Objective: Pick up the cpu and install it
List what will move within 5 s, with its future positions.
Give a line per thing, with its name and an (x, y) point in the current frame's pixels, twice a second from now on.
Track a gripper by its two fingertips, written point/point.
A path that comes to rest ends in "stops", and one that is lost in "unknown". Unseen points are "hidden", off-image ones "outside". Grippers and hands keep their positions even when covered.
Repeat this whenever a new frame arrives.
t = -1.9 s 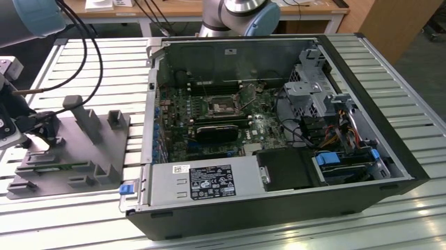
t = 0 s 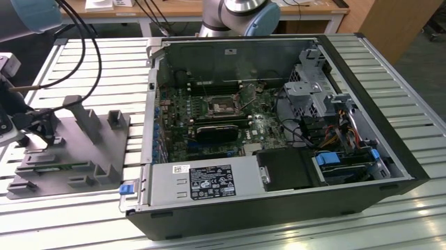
silver square CPU: (36, 142) (36, 142) (35, 142) (33, 140) (32, 140) (31, 140) (30, 138) (28, 137) (27, 135) (25, 133) (24, 131)
gripper: (56, 148)/(35, 150) (56, 148)/(35, 150) (56, 148)/(35, 149) (54, 146)/(32, 147) (53, 145)/(31, 147) (52, 145)/(31, 146) (52, 144)/(30, 145) (51, 143)/(28, 144) (49, 141)/(26, 142) (47, 139)/(24, 140) (45, 138)/(23, 139)

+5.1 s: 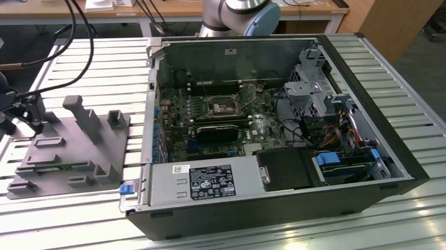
silver square CPU: (24, 131) (23, 130) (22, 129) (21, 128) (19, 127) (18, 126) (18, 125) (16, 124) stops
gripper: (45, 137)/(22, 139) (44, 137)/(21, 138) (43, 135)/(20, 137) (43, 135)/(19, 136) (42, 134)/(18, 135) (41, 133)/(18, 135) (40, 132)/(17, 134) (40, 131)/(16, 133) stops

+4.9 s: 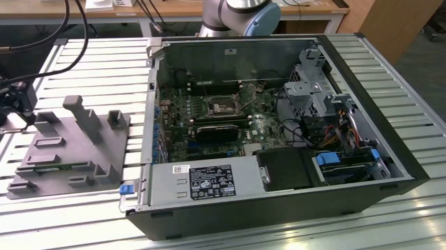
silver square CPU: (14, 123) (13, 122) (12, 121) (11, 119) (10, 119) (10, 118) (9, 118) (9, 117) (8, 116) stops
gripper: (38, 130)/(14, 131) (37, 129)/(13, 130) (36, 128)/(12, 129) (35, 127)/(11, 128) (35, 127)/(10, 128) (34, 126)/(10, 127) (33, 125)/(9, 127) (33, 125)/(8, 126) (32, 124)/(7, 125) stops

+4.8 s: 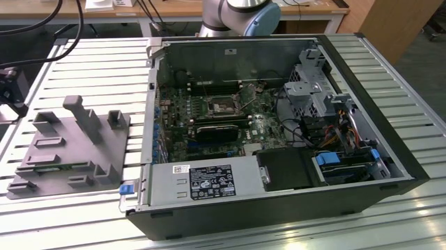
silver square CPU: (6, 114) (5, 113) (5, 112) (4, 110) (3, 109) (3, 108) (2, 107) (1, 106) (1, 105) (1, 104) hidden
gripper: (30, 122)/(5, 123) (29, 121)/(4, 122) (28, 120)/(3, 122) (27, 119)/(2, 120) (26, 118)/outside (25, 117)/outside (24, 116)/outside (23, 115)/outside (22, 114)/outside stops

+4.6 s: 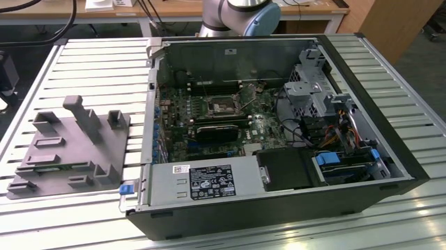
gripper: (20, 112)/outside (20, 112)/outside (18, 110)/outside (14, 107)/outside (9, 101)/outside (2, 93)/outside outside outside outside stops

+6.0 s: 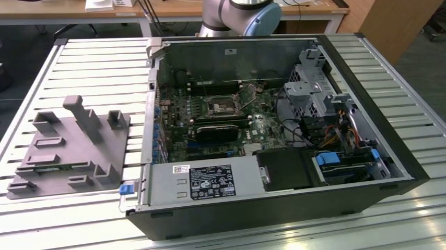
gripper: (5, 87)/outside (7, 87)/outside (10, 86)/outside (13, 86)/outside (15, 86)/outside (16, 86)/outside (17, 86)/outside (19, 86)/outside (20, 86)/outside stops

